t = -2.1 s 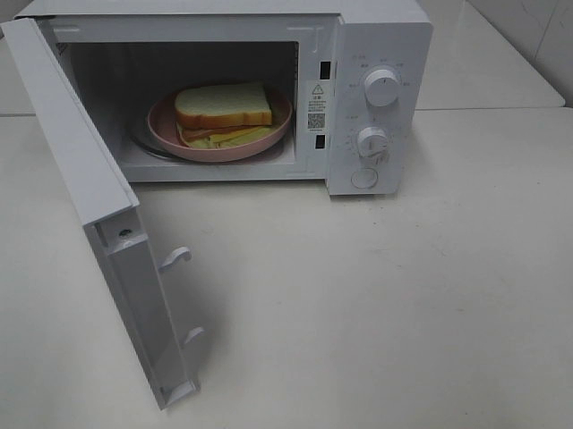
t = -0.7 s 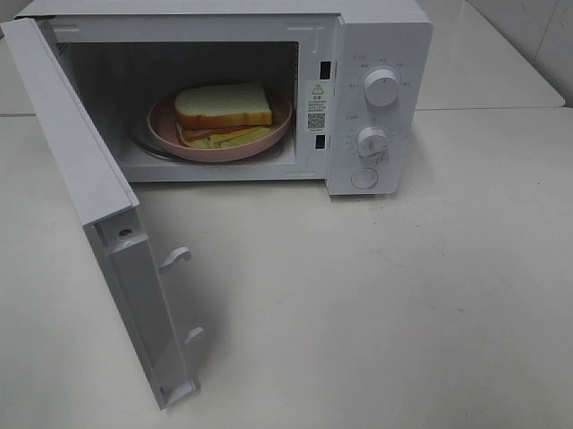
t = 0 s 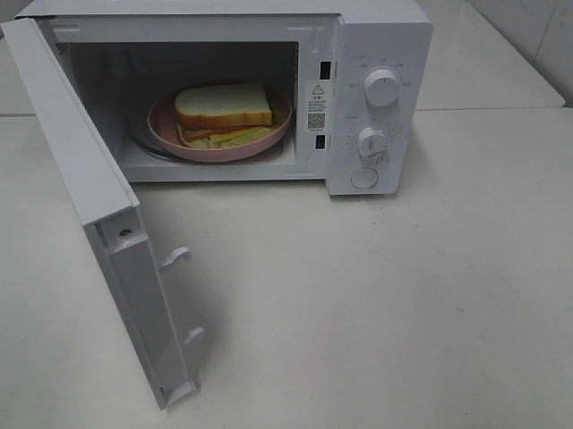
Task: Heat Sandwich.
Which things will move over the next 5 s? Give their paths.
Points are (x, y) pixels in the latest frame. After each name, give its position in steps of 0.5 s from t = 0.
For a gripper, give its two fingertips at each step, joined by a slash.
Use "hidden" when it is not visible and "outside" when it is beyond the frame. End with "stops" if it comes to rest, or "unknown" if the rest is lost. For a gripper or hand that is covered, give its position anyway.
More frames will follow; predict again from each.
white microwave door: (98, 206) (98, 206) (98, 206) (98, 206) (98, 206) (98, 206) (98, 206) (98, 206) (145, 177) (167, 153) (179, 135)
left gripper: outside outside outside outside outside outside outside (8, 138)/(12, 147) (84, 144)/(88, 154) (124, 125)/(128, 134) (184, 111)/(187, 119)

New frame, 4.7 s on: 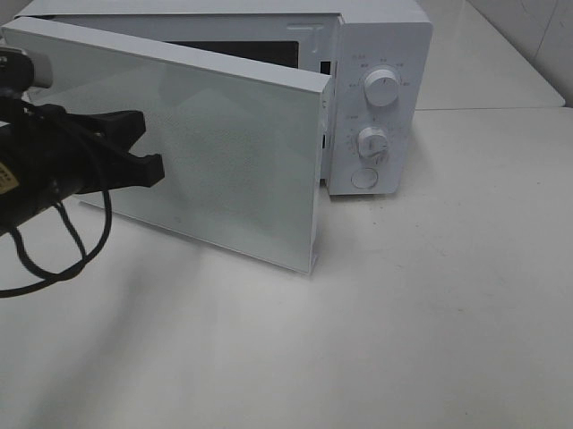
white microwave door: (176, 143) (180, 130) (181, 118) (182, 111) stops
left gripper: (141, 118)/(144, 126) (212, 106)/(216, 114) (246, 86)/(249, 93) (278, 83)/(282, 90) (284, 85)/(288, 92) (284, 86)/(287, 93) (278, 93)/(282, 100) (258, 133)/(262, 141) (250, 188)/(251, 199) (145, 197)/(143, 210) (61, 198)/(58, 212)

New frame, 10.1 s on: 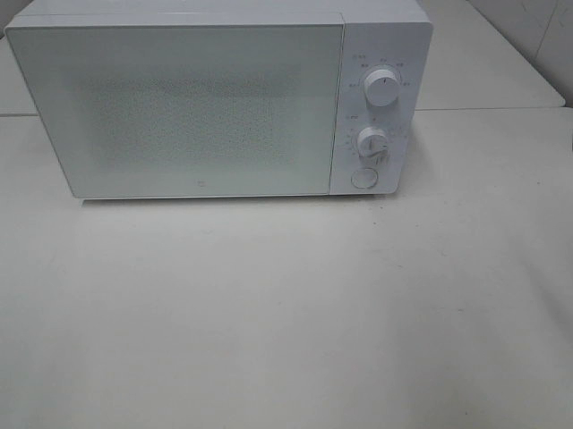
right gripper: outside (530, 125)/(533, 114) (492, 110)/(496, 99) (455, 134)/(460, 125) (412, 159)/(419, 153) (384, 171)/(391, 167) (367, 170)/(377, 166) (359, 158)/(384, 157) (347, 145)/(399, 147) (343, 144)/(401, 145) (352, 143)/(393, 144)

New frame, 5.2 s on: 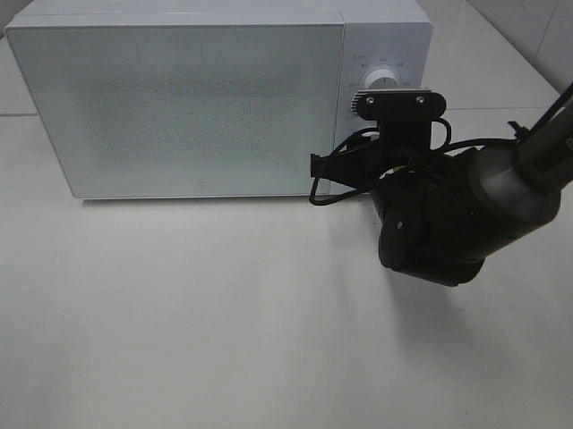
right gripper: (358, 143)/(388, 144) (358, 142)/(387, 145) (360, 137)/(386, 150) (366, 131)/(380, 155) (372, 130)/(374, 156) (376, 129)/(370, 156) (376, 128)/(370, 157) (373, 121)/(365, 168) (364, 124)/(362, 182) (352, 135)/(363, 196) (315, 174)/(322, 193)

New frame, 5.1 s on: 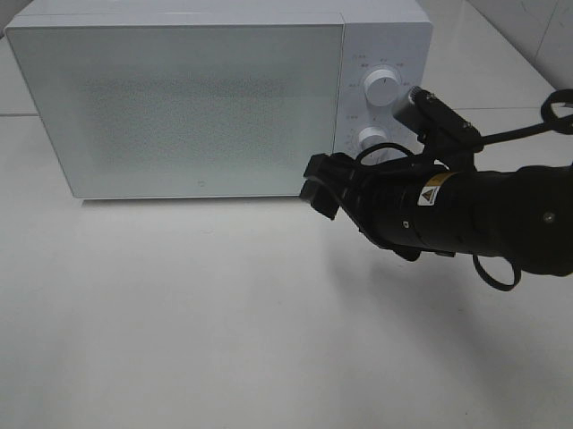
right gripper: (306, 183)/(312, 192) (321, 285)/(323, 272) (387, 310)/(384, 298) (445, 328)/(438, 314) outside outside outside outside outside outside (561, 100)/(565, 86)

